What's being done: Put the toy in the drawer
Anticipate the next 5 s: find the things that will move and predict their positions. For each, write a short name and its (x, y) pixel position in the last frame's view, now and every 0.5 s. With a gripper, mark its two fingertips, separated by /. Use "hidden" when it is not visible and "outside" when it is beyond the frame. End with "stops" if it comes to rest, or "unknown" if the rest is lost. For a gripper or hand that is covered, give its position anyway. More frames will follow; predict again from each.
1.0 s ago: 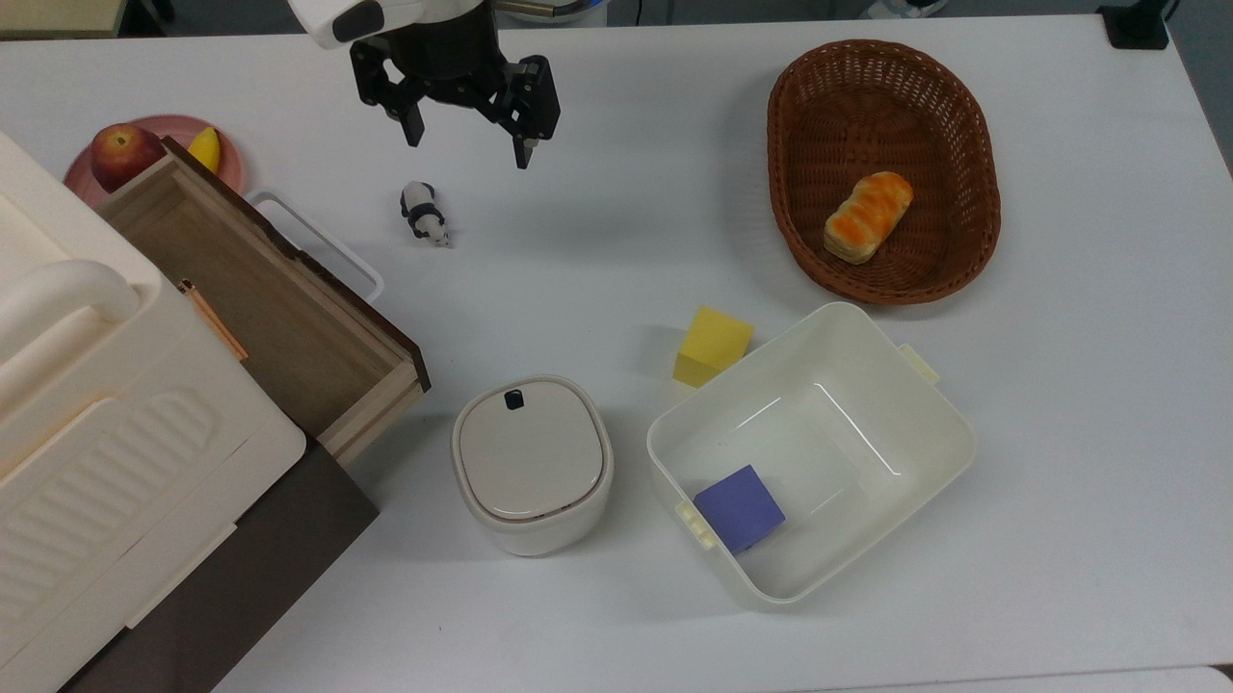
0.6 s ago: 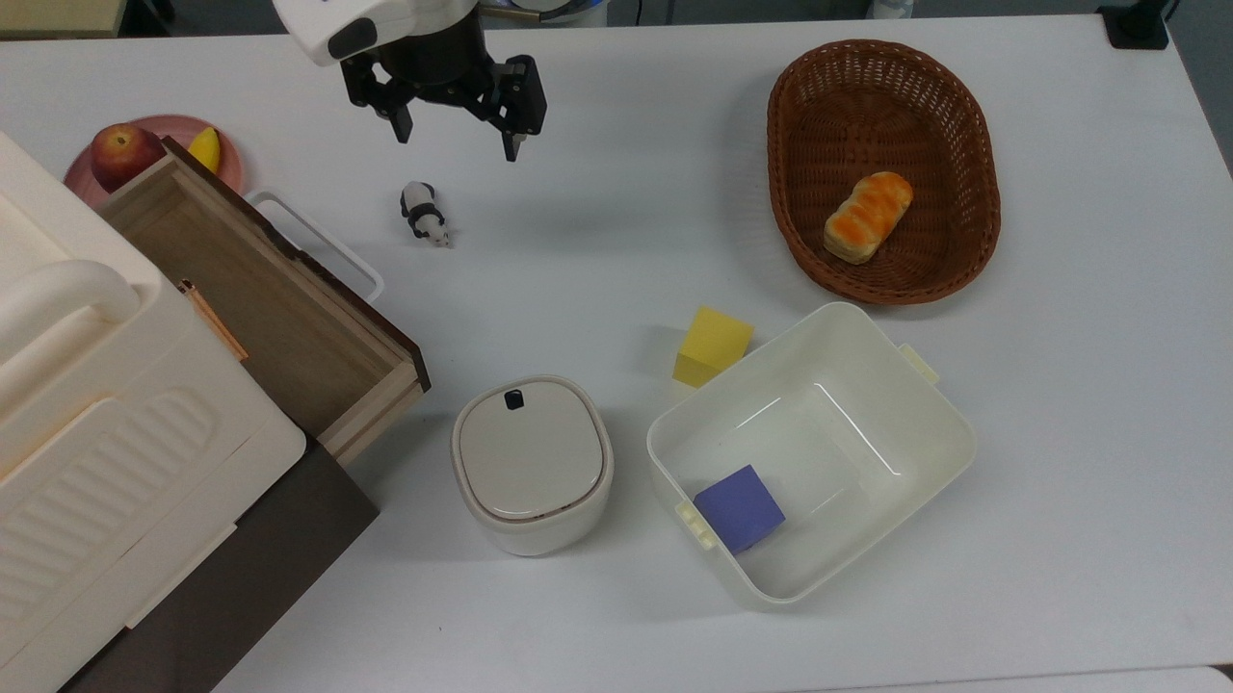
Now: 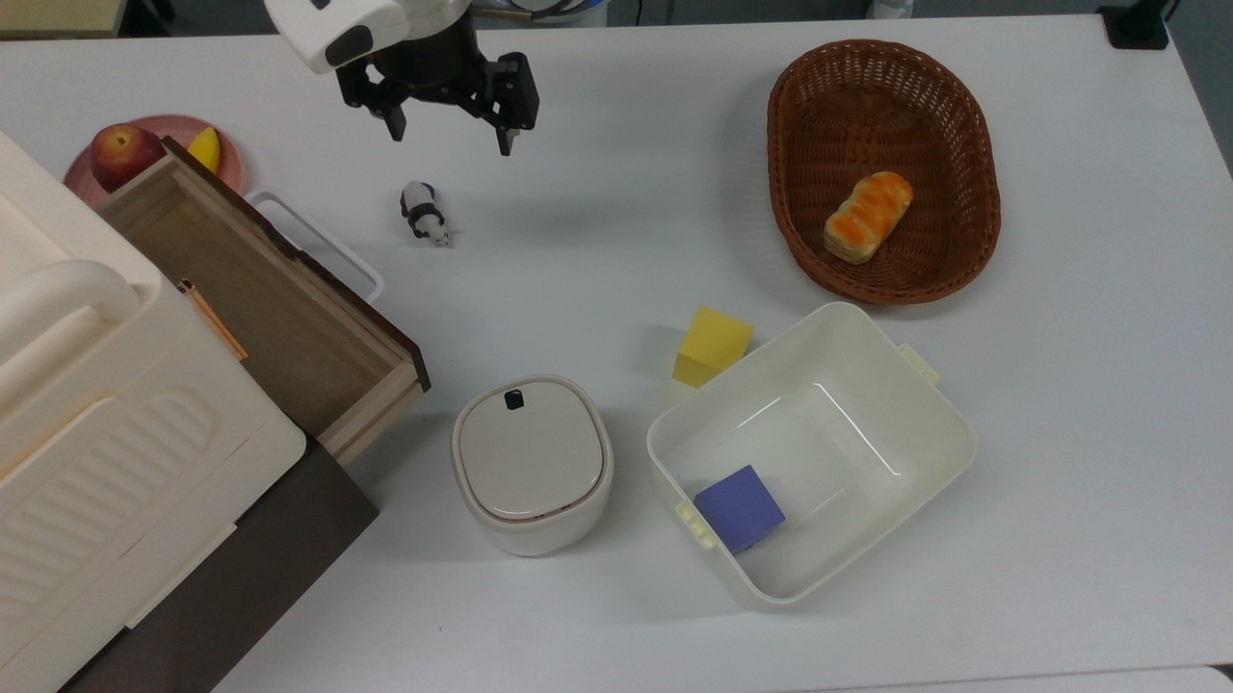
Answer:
black and white panda toy: (426, 214) (426, 214) (426, 214) (426, 214) (425, 212) (415, 188) (299, 175) (196, 220) (210, 270) (254, 320) (254, 320)
gripper: (402, 131)/(500, 143) (351, 166)/(443, 156) (349, 193)/(433, 173) (385, 220)/(460, 196) (408, 225)/(453, 210) (397, 198)/(432, 188) (268, 180)/(312, 175) (168, 222)/(214, 225) (195, 266)/(240, 270) (188, 267)/(288, 275) (304, 170)/(406, 182)

